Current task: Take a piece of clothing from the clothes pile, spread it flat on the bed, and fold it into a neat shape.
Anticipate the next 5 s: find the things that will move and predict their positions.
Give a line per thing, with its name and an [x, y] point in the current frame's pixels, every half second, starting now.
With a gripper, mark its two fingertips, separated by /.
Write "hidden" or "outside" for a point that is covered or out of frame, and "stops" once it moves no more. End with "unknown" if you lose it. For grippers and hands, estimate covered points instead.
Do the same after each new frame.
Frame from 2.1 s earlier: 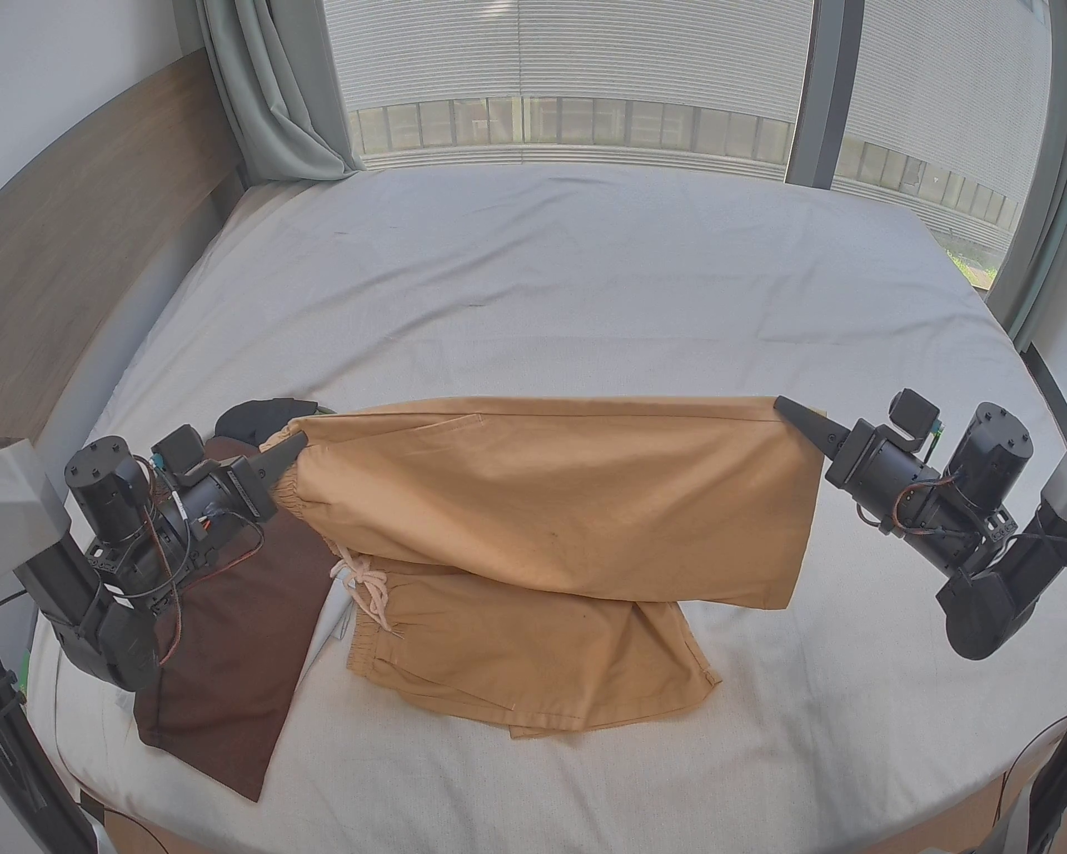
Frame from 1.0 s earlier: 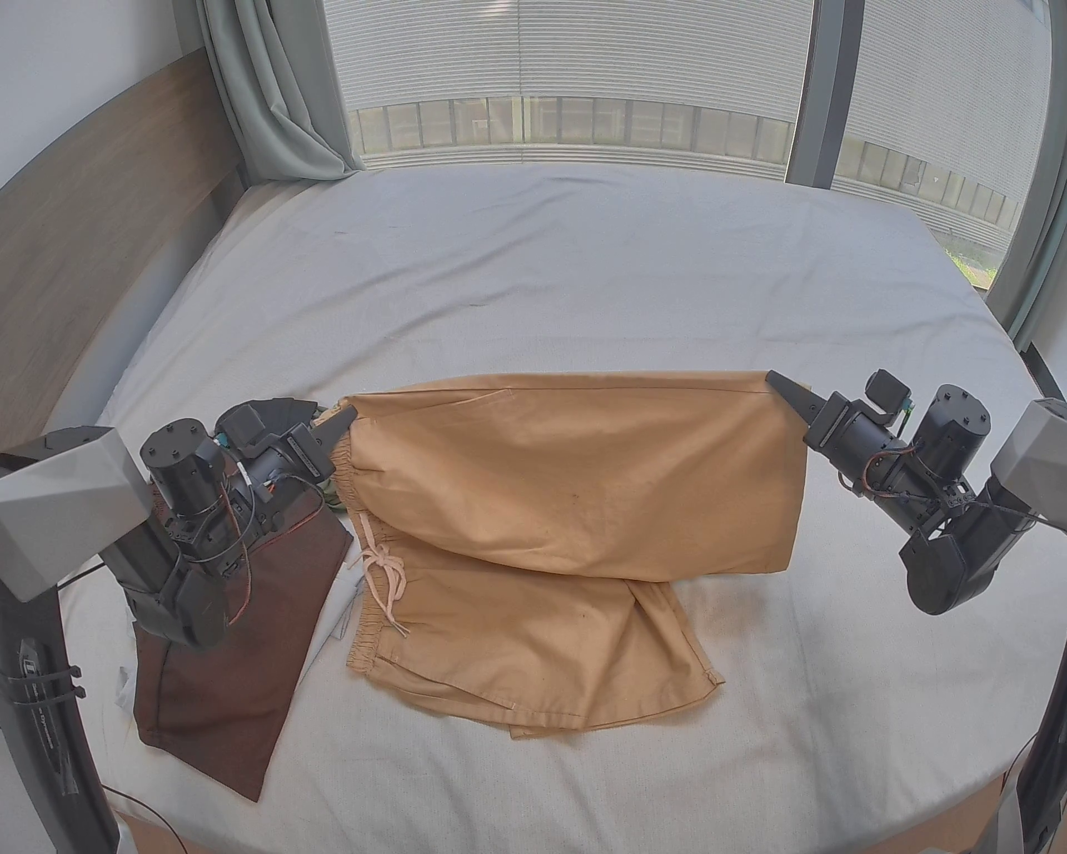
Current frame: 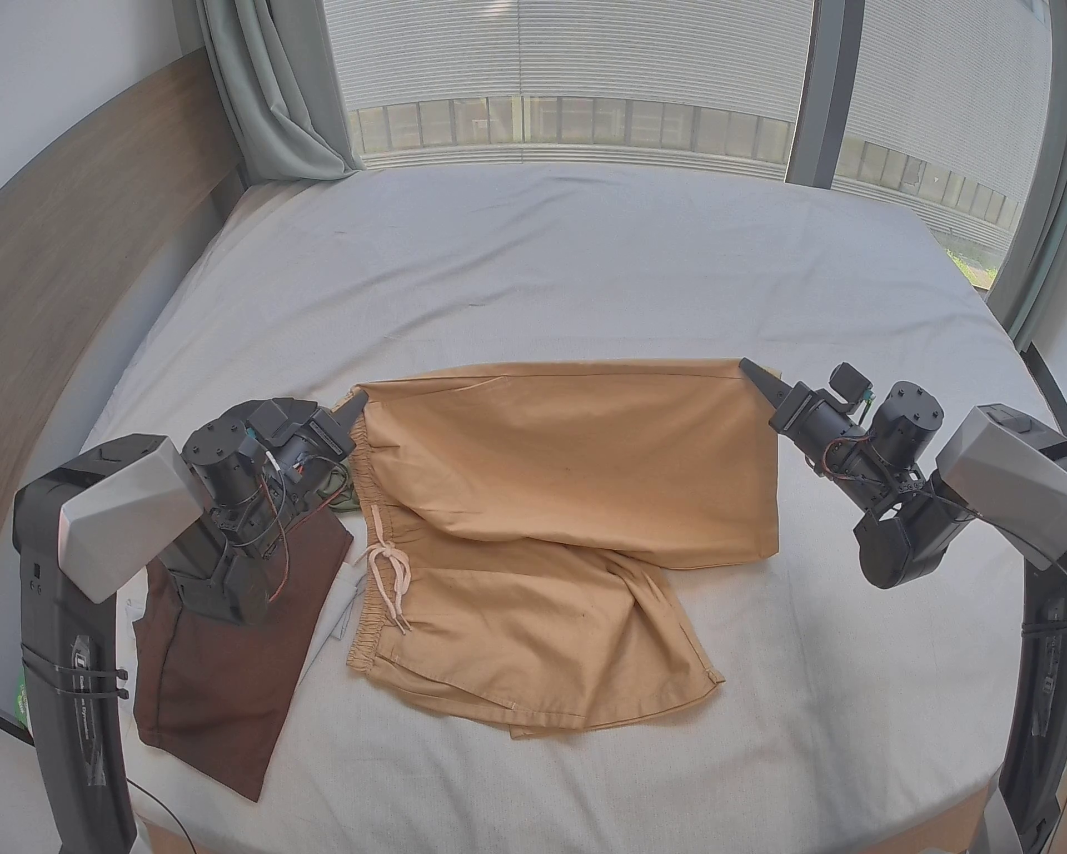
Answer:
tan drawstring shorts: [557, 527] [555, 529] [552, 550] [552, 560] stops
robot's left gripper: [362, 401]/[364, 399] [367, 403]/[369, 401] [357, 426]/[389, 392] [348, 455]/[381, 420] [326, 477]/[365, 456] [309, 510]/[335, 508] [299, 532]/[325, 548] [283, 540]/[322, 560] [291, 569]/[346, 588] [298, 579]/[351, 600] [295, 579]/[348, 599]
robot's right gripper: [745, 362]/[746, 363] [738, 365]/[739, 366] [725, 360]/[753, 375] [721, 393]/[753, 409] [713, 434]/[750, 445] [700, 498]/[741, 497] [711, 535]/[750, 532] [712, 564]/[753, 559] [710, 613]/[753, 610] [703, 658]/[751, 658] [690, 677]/[738, 680]

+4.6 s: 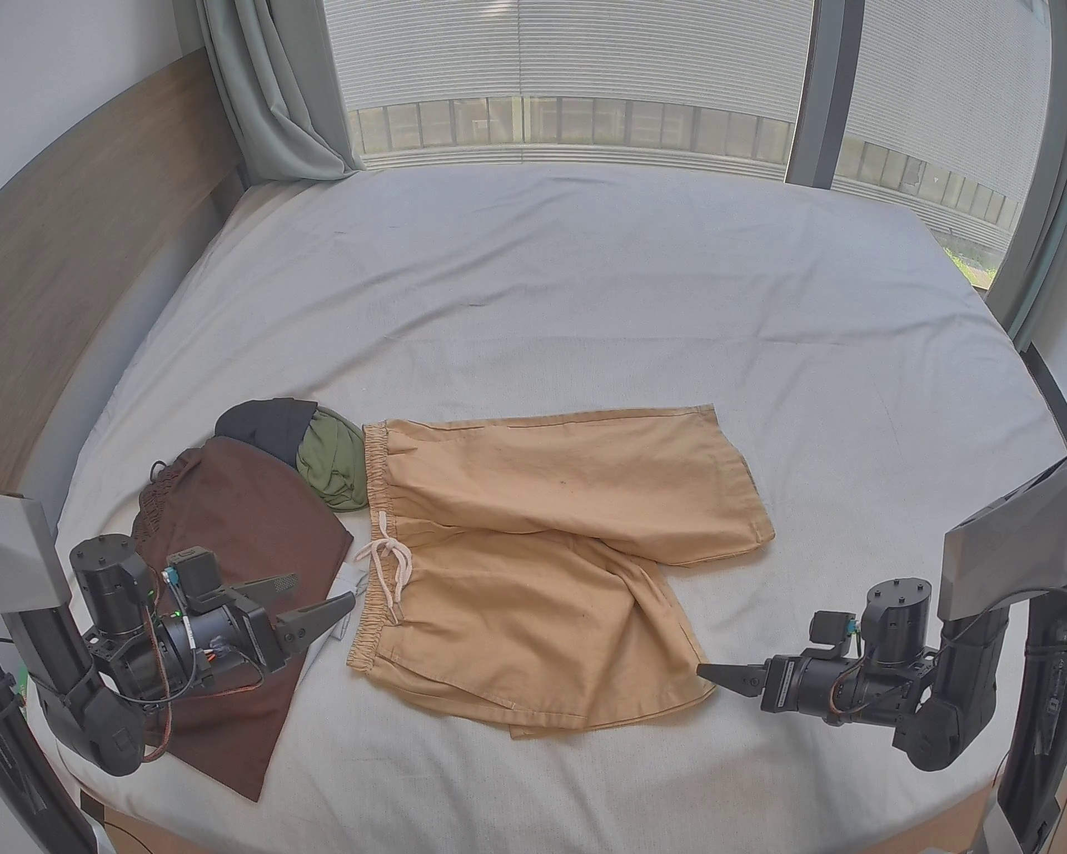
robot's left gripper: [297, 580]/[351, 600] [294, 578]/[348, 599] [294, 582]/[347, 606] [295, 583]/[348, 607] [296, 586]/[349, 610] [298, 592]/[351, 618] [298, 592]/[351, 618] [308, 592]/[356, 622] [309, 591]/[354, 624] stops
robot's right gripper: [701, 665]/[749, 665] [685, 677]/[733, 682] [668, 670]/[713, 683] [706, 661]/[708, 661] [745, 614]/[748, 615] [759, 571]/[761, 572] [757, 536]/[760, 537] [751, 519]/[753, 520] [733, 514]/[770, 526] [724, 600]/[773, 597] [709, 650]/[756, 639]

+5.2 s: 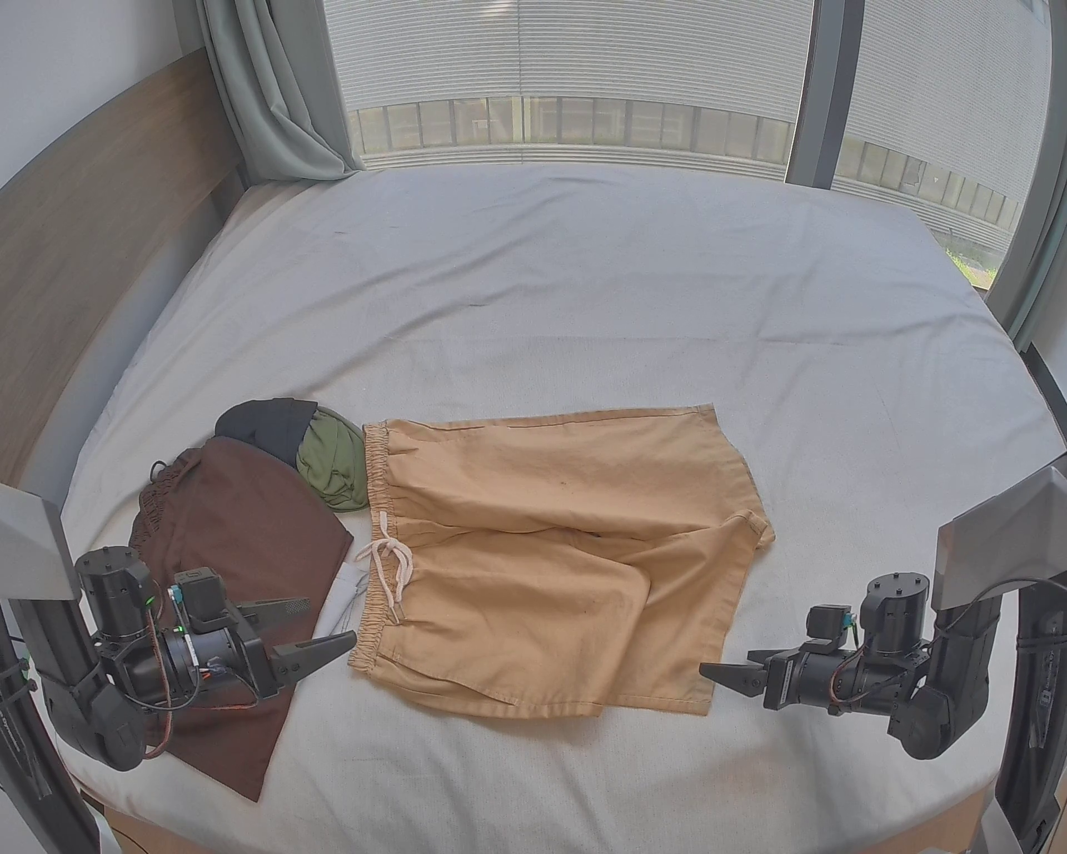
robot's left gripper: [309, 603]/[352, 638] [307, 613]/[349, 642] [307, 613]/[349, 642] [307, 611]/[349, 640] [307, 613]/[349, 641] [310, 610]/[352, 639] [317, 618]/[359, 648] [333, 637]/[374, 661] [340, 651]/[383, 660] [355, 655]/[400, 653] [371, 656]/[398, 654]
robot's right gripper: [703, 664]/[750, 652] [688, 695]/[735, 681] [668, 694]/[715, 687] [676, 685]/[687, 685] [715, 679]/[717, 679] [761, 677]/[764, 677] stops

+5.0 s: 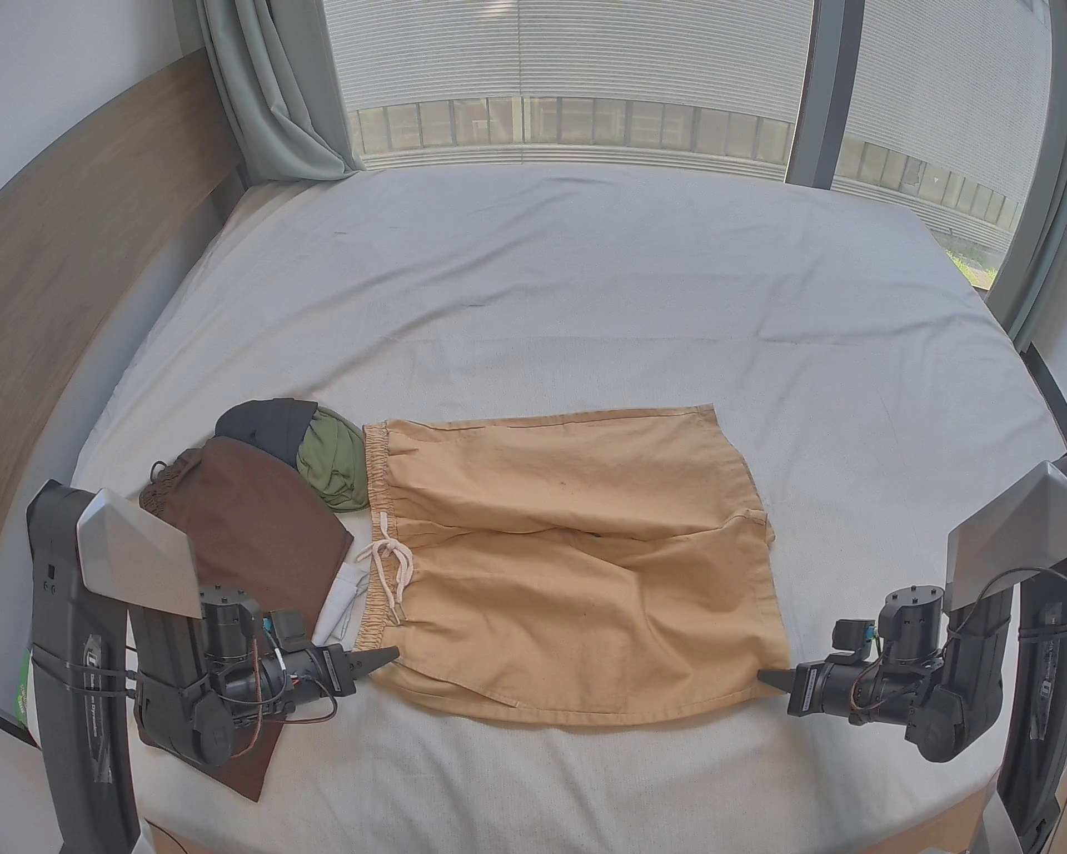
tan drawstring shorts: [567, 567] [568, 574] [574, 588] [575, 593] [574, 596] [574, 596] [574, 597] [574, 597] [574, 597] [574, 602] [573, 607]
robot's left gripper: [371, 656]/[398, 654] [376, 676]/[380, 676] [367, 702]/[371, 703] [368, 709]/[372, 709] [368, 713]/[372, 714] [355, 707]/[402, 718] [354, 702]/[400, 713] [374, 709]/[378, 710] [374, 709]/[378, 710] [374, 712]/[378, 713] [358, 741]/[362, 742]
robot's right gripper: [760, 672]/[763, 671] [765, 686]/[767, 685] [777, 708]/[780, 707] [780, 722]/[783, 721] [780, 722]/[783, 721] [753, 724]/[802, 703] [752, 725]/[802, 704] [747, 730]/[795, 708] [753, 734]/[788, 718] [771, 733]/[774, 732] [782, 743]/[784, 741]

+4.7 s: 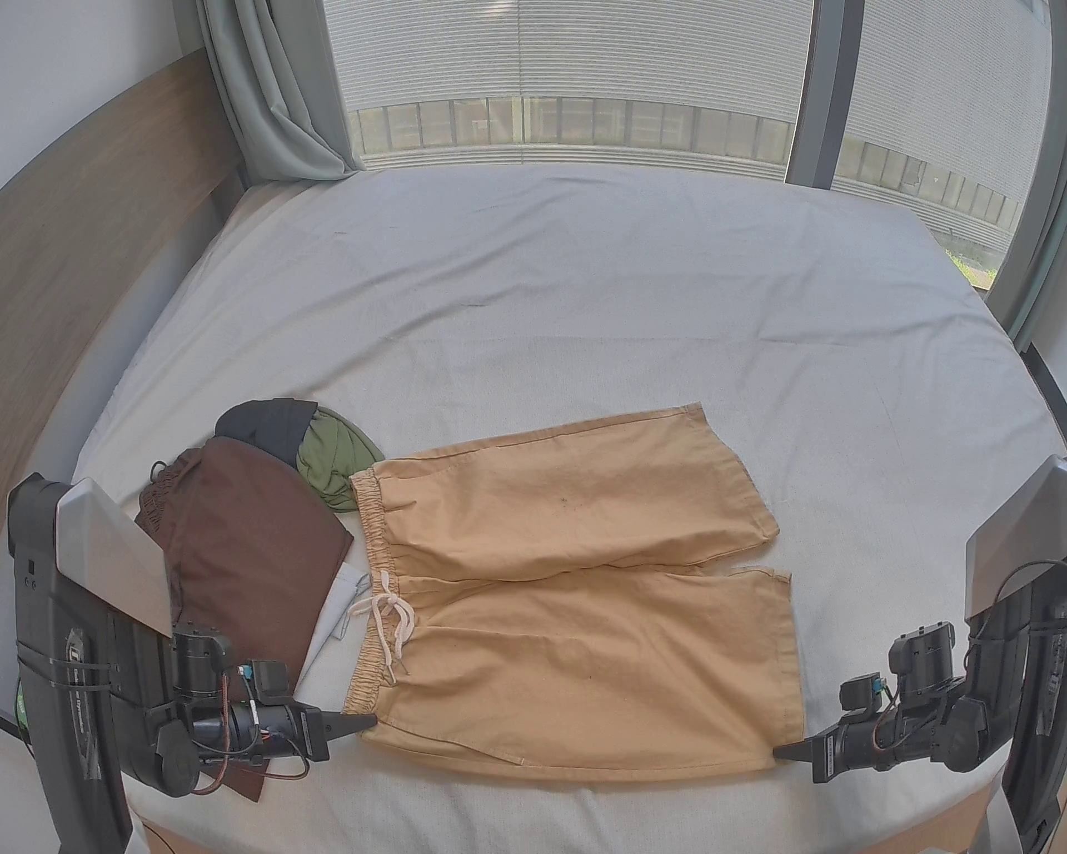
tan drawstring shorts: [574, 605] [573, 607] [571, 606] [569, 597] [567, 587] [566, 575] [567, 563] [568, 550] [568, 541] [568, 534] [567, 527]
robot's left gripper: [370, 721]/[374, 722] [356, 745]/[360, 746] [361, 734]/[364, 736] [364, 694]/[368, 695] [368, 663]/[371, 663] [365, 645]/[369, 645] [363, 631]/[366, 631] [358, 604]/[361, 604] [357, 597]/[360, 596] [354, 588]/[357, 588] [353, 584]/[356, 583]
robot's right gripper: [776, 750]/[778, 748] [785, 743]/[787, 742] [785, 717]/[787, 716] [778, 686]/[780, 684] [778, 655]/[781, 655] [784, 639]/[786, 639] [792, 609]/[794, 608] [798, 573]/[800, 572] [802, 551]/[803, 550] [801, 524]/[803, 524] [800, 502]/[802, 502]

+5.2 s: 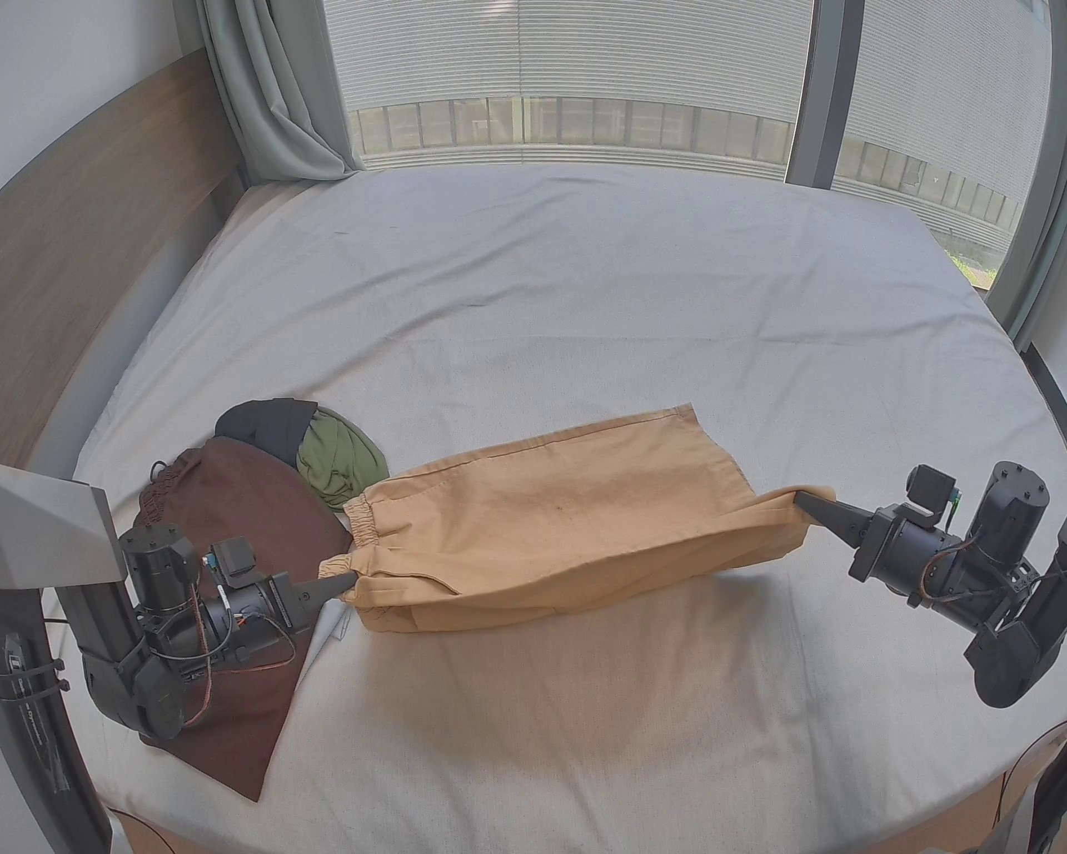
robot's left gripper: [352, 580]/[354, 579] [347, 561]/[349, 559] [345, 539]/[348, 536] [348, 519]/[350, 516] [359, 524]/[362, 521] [361, 524]/[363, 521] [338, 528]/[366, 489] [329, 514]/[357, 473] [314, 472]/[339, 430] [313, 466]/[344, 438] [317, 476]/[351, 453]
robot's right gripper: [798, 493]/[800, 493] [782, 444]/[783, 445] [760, 404]/[762, 405] [743, 393]/[745, 394] [732, 401]/[733, 402] [719, 408]/[721, 409] [700, 413]/[731, 430] [707, 448]/[738, 466] [720, 462]/[749, 481] [723, 454]/[752, 475] [709, 492]/[740, 512]

